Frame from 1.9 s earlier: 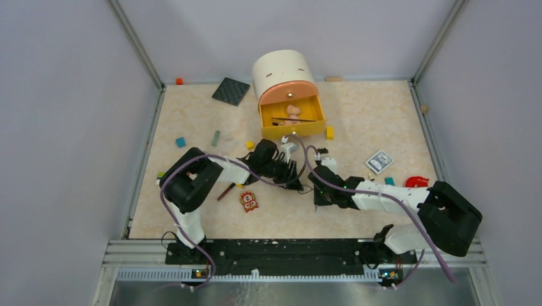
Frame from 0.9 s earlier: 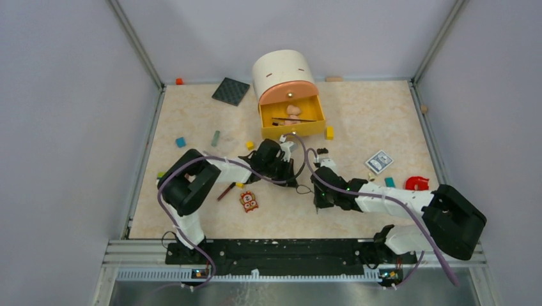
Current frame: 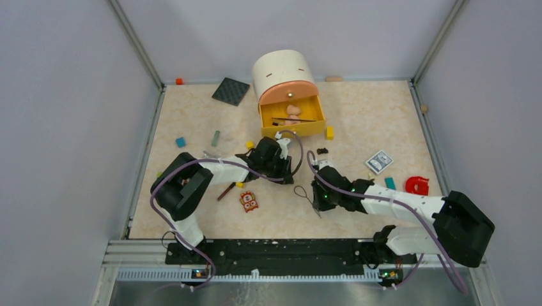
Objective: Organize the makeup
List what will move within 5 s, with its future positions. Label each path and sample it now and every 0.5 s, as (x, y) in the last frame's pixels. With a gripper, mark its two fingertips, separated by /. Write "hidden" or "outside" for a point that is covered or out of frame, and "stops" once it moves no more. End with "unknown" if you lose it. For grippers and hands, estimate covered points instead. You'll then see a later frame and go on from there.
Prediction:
robot's left gripper: (289, 180)/(293, 182) (288, 182)/(293, 183) (288, 182)/(292, 183) (287, 182)/(291, 183) (287, 182)/(291, 183) (291, 183)/(297, 186) (296, 186)/(300, 188) (298, 189)/(301, 191) (299, 190)/(299, 190) (298, 183)/(298, 183) (283, 181)/(285, 182)
robot's right gripper: (314, 205)/(315, 204) (320, 208)/(321, 208) (321, 209)/(321, 209) (320, 212)/(320, 212) (321, 214)/(321, 214) (320, 213)/(320, 213) (320, 213)/(320, 213) (320, 213)/(320, 213) (320, 213)/(320, 213) (315, 211)/(315, 211) (315, 190)/(326, 188)

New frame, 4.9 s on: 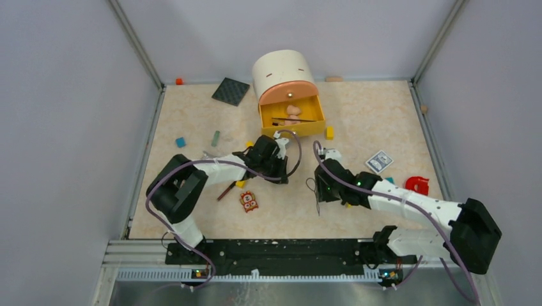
thin black wire-loop makeup tool: (314, 196) (315, 197) (315, 197) (315, 197) (315, 197) (315, 196) (314, 197) (285, 214) (265, 225) stops
robot's left gripper: (286, 181)/(288, 182) (260, 171)/(267, 173) (253, 171)/(260, 172) (253, 172)/(260, 173) (253, 174)/(260, 175) (254, 175)/(261, 176) (256, 175)/(263, 176) (260, 177)/(268, 179) (260, 181)/(267, 182) (260, 209)/(265, 210) (259, 213)/(264, 214)
robot's right gripper: (317, 194)/(325, 192) (306, 187)/(323, 181) (306, 186)/(319, 182) (305, 185)/(316, 182) (308, 184)/(316, 181) (310, 182)/(314, 181) (311, 183)/(315, 181) (313, 183)/(317, 182) (307, 189)/(312, 188) (287, 201)/(293, 199) (282, 228)/(287, 226)

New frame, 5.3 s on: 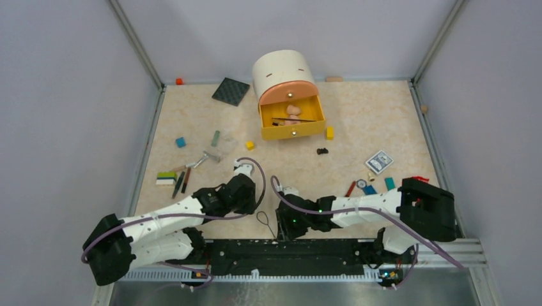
thin black wire-loop makeup tool: (265, 225) hidden hidden hidden (288, 178) (296, 114) (299, 109) (296, 116) stops
robot's left gripper: (250, 205)/(256, 206) (237, 182)/(247, 183) (236, 182)/(246, 183) (235, 181)/(246, 182) (240, 167)/(253, 168) (240, 158)/(255, 159) (236, 155)/(251, 156) (233, 156)/(248, 157) (233, 156)/(249, 157) (237, 158)/(252, 159) (227, 157)/(241, 155)
robot's right gripper: (278, 238)/(284, 236) (266, 239)/(272, 237) (269, 238)/(270, 238) (277, 230)/(277, 230) (299, 181)/(299, 181) (298, 119)/(298, 119) (294, 109)/(294, 109) (285, 108)/(288, 113) (289, 96)/(297, 103) (332, 124)/(344, 127) (347, 146)/(360, 151)

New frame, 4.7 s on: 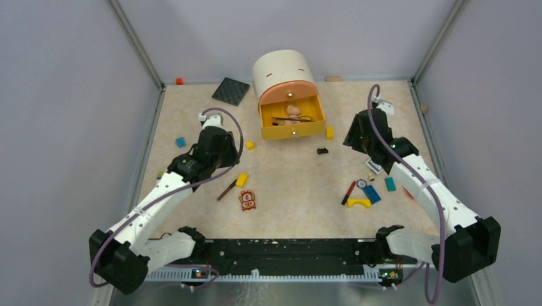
yellow drawer: (292, 118) (292, 118) (292, 118) (292, 118) (292, 118) (292, 118) (292, 118) (292, 118) (291, 116) (290, 111) (288, 106)
robot's left gripper: (226, 156)/(239, 154) (227, 156)/(241, 154) (226, 154)/(240, 151) (209, 158)/(222, 152) (211, 157)/(225, 152) (206, 133)/(222, 130) (197, 136)/(214, 134) stops
robot's right gripper: (348, 138)/(360, 142) (345, 147)/(358, 152) (351, 156)/(363, 161) (342, 156)/(354, 160) (333, 156)/(343, 159) (302, 142)/(313, 142) (292, 134)/(303, 134) (291, 134)/(295, 134) (291, 130)/(295, 130) (289, 122)/(293, 122) (287, 110)/(292, 110)

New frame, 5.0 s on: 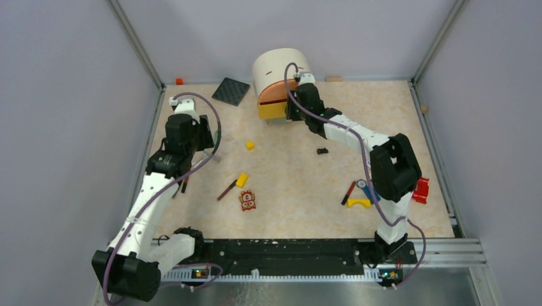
robot's right gripper: (286, 109)/(292, 109) (284, 99)/(292, 98) (283, 97)/(291, 96) (287, 115)/(299, 114) (284, 114)/(296, 113) (283, 117)/(294, 116) (284, 113)/(290, 113) (283, 116)/(289, 116) stops

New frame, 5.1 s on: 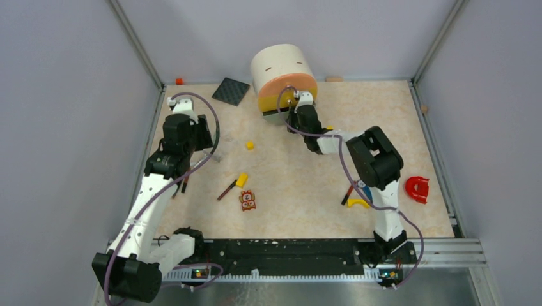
grey-green drawer: (289, 114) (291, 120) (294, 124) (294, 125) (294, 126) (295, 128) (295, 128) (294, 128) (292, 125) (291, 120) (289, 116)
robot's right gripper: (287, 120)/(291, 120) (292, 133)/(296, 133) (296, 141)/(300, 141) (297, 143)/(301, 143) (297, 145)/(302, 144) (303, 141)/(312, 141) (322, 157)/(334, 158) (302, 148)/(313, 148) (296, 146)/(302, 146) (295, 136)/(299, 136) (290, 124)/(293, 124)

